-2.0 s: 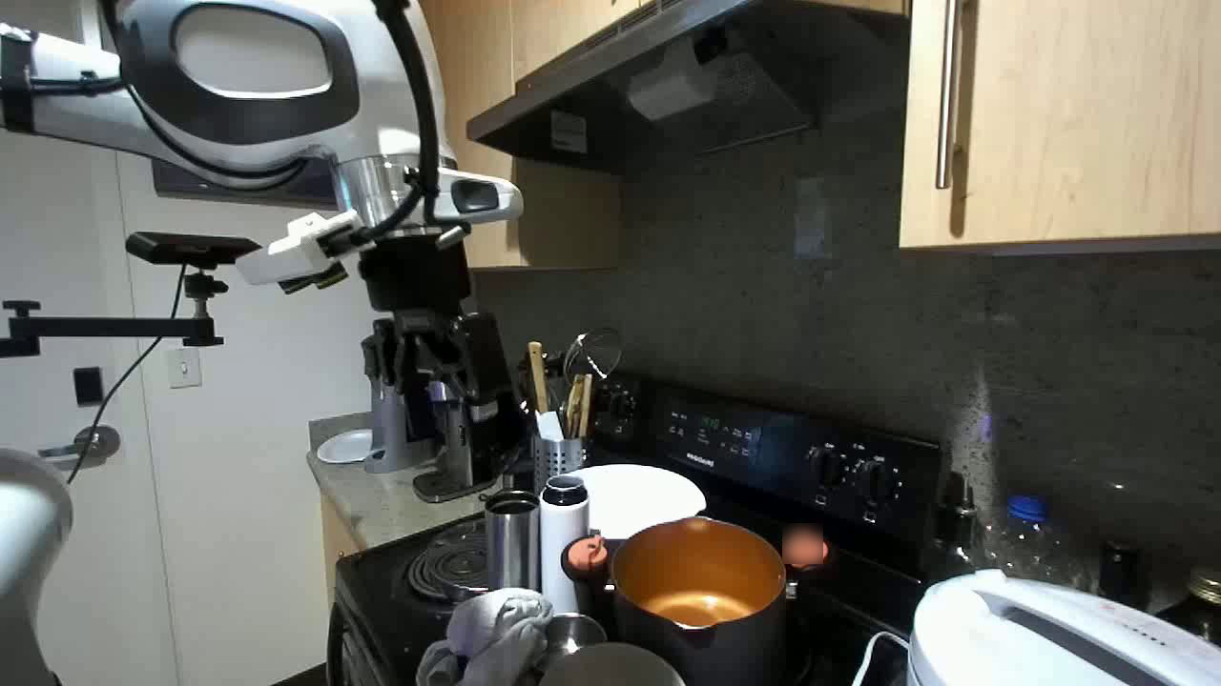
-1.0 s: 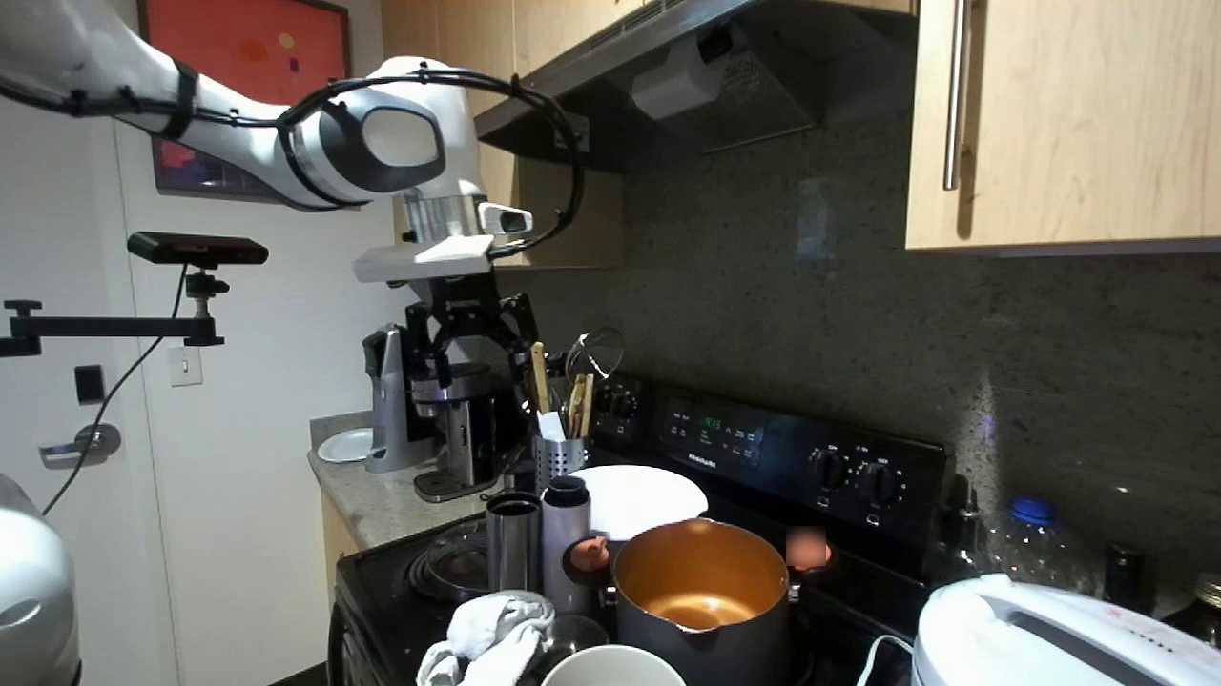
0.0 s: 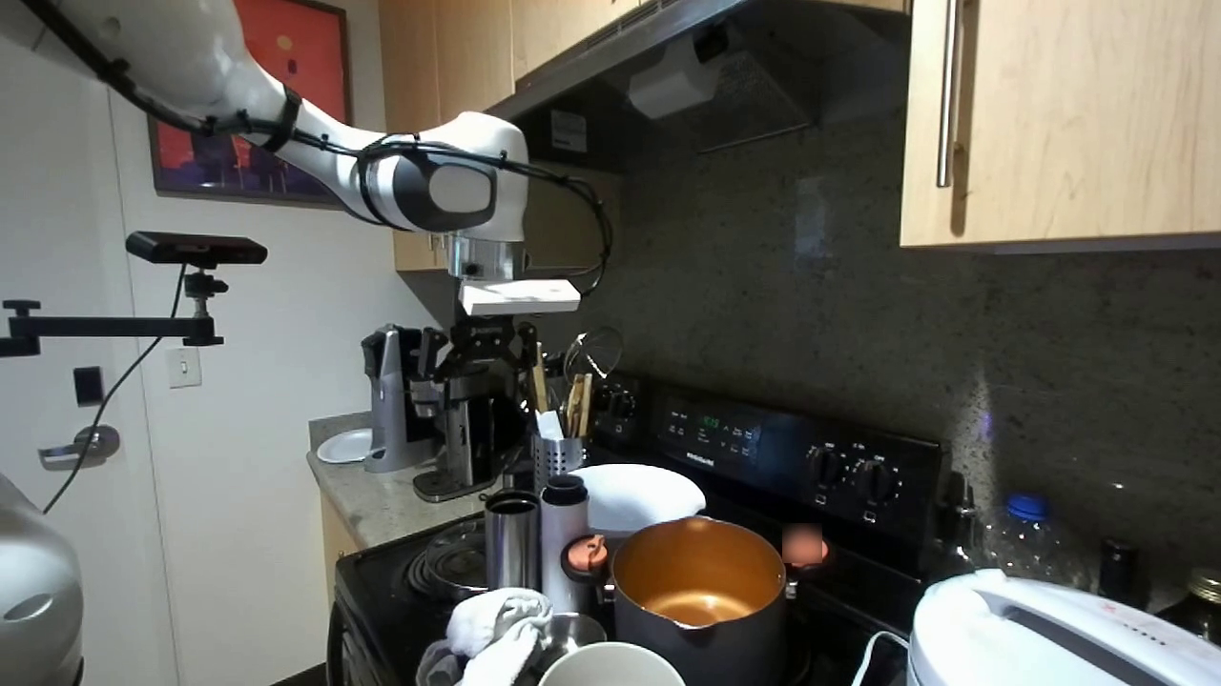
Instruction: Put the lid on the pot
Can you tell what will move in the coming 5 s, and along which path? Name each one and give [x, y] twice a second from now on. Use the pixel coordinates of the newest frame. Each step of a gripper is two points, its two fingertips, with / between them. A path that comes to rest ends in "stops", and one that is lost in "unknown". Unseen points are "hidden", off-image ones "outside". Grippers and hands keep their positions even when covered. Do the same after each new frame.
gripper: [511, 397]/[450, 407] [456, 417]/[401, 429] [432, 438]/[377, 451] [456, 447]/[404, 467] [466, 463]/[417, 488] [474, 468]/[425, 493] [481, 497]/[431, 520] [490, 508]/[443, 531] [503, 512]/[459, 534] [510, 504]/[467, 527] [508, 517]/[468, 536]

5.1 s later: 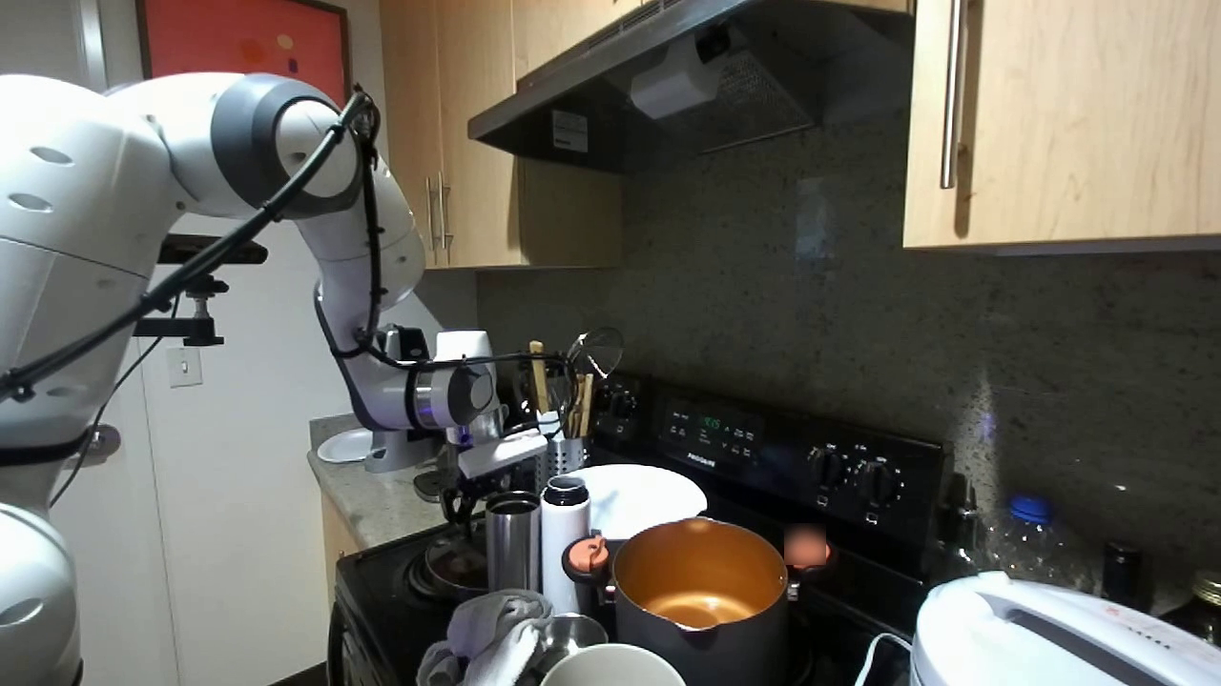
glass pot lid: [469, 562] [466, 559] [461, 554] [456, 549] [465, 501] [476, 457] [518, 425] [573, 405] [618, 419] [662, 451] [679, 473]
gripper: [506, 519]/[470, 536] [493, 529]/[481, 535] [490, 532]/[483, 535] [471, 523]/[464, 525] [475, 475]/[468, 477] [481, 423]/[474, 425] [516, 388]/[508, 390] [580, 367]/[573, 369] [623, 377]/[614, 379] [671, 411]/[662, 412] [685, 432]/[676, 433]

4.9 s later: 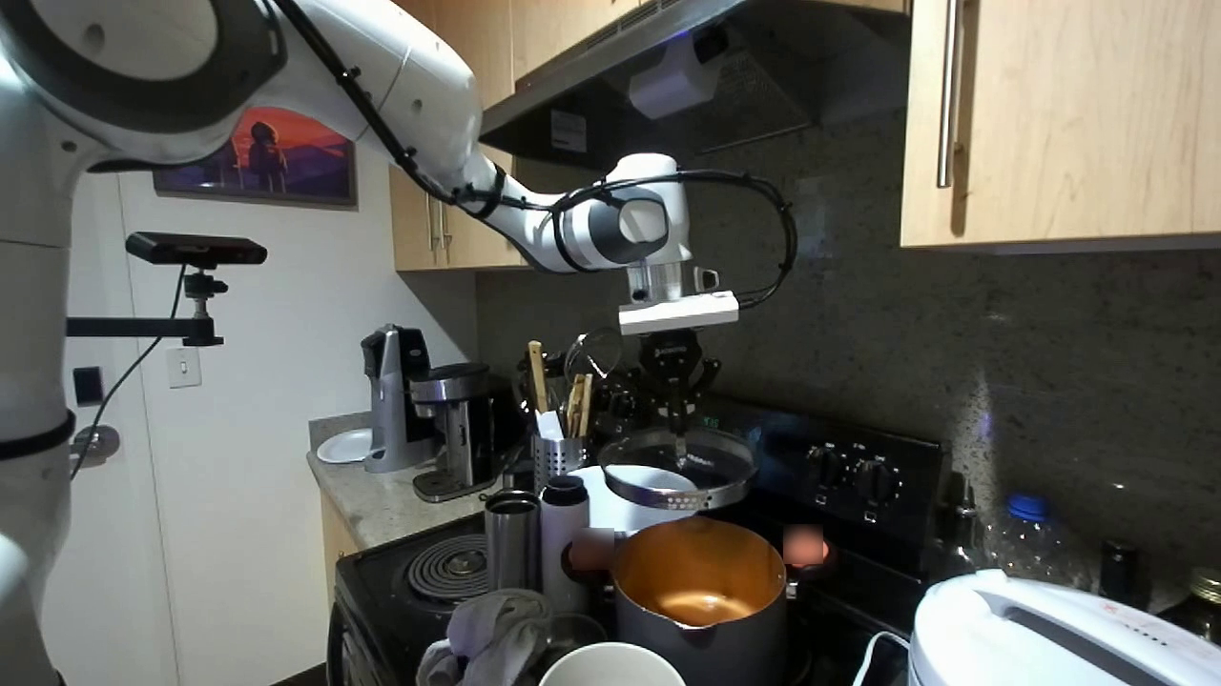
glass pot lid: [677, 469] [686, 487] [696, 524] [698, 543] [701, 551] [702, 553] [703, 554] [700, 558] stops
gripper: [685, 428]/[676, 429] [694, 445]/[684, 446] [702, 481]/[692, 482] [705, 500]/[695, 501] [706, 512]/[696, 513] [707, 512]/[697, 513] [708, 513]/[698, 515] [706, 515]/[696, 516] [699, 522]/[689, 523] [700, 521]/[688, 523] [718, 514]/[667, 524]

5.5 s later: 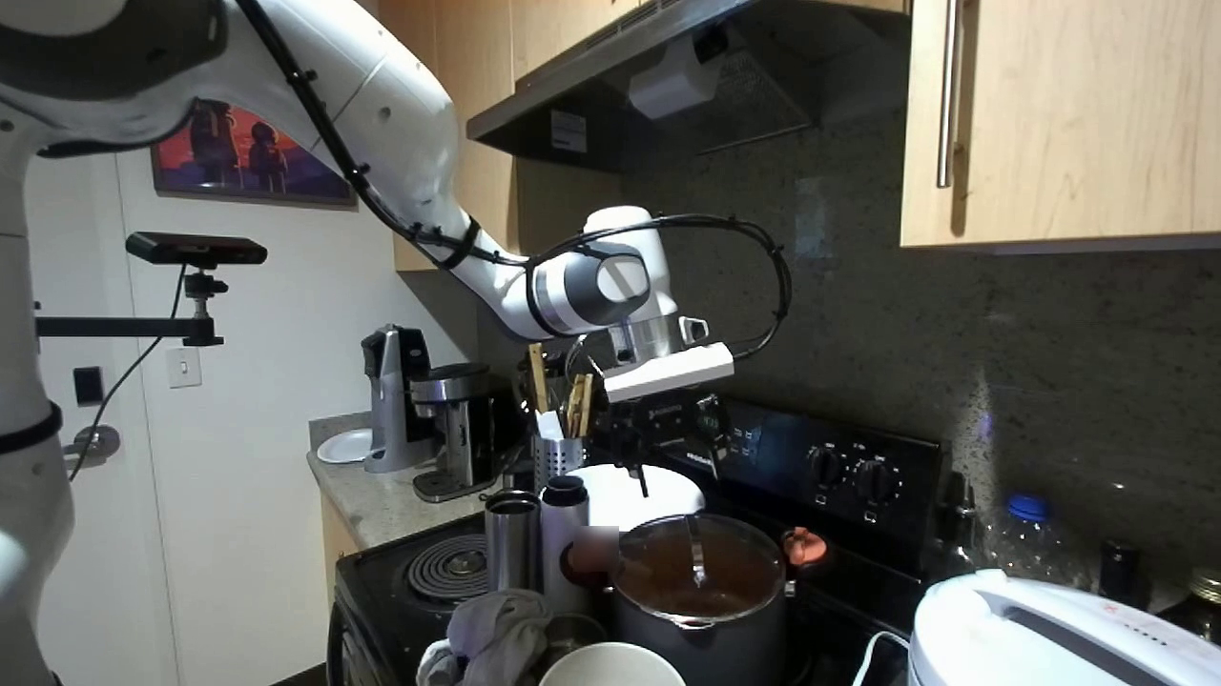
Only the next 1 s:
gripper: [717, 478]/[651, 495] [679, 444]/[612, 458] [623, 396]/[557, 417]

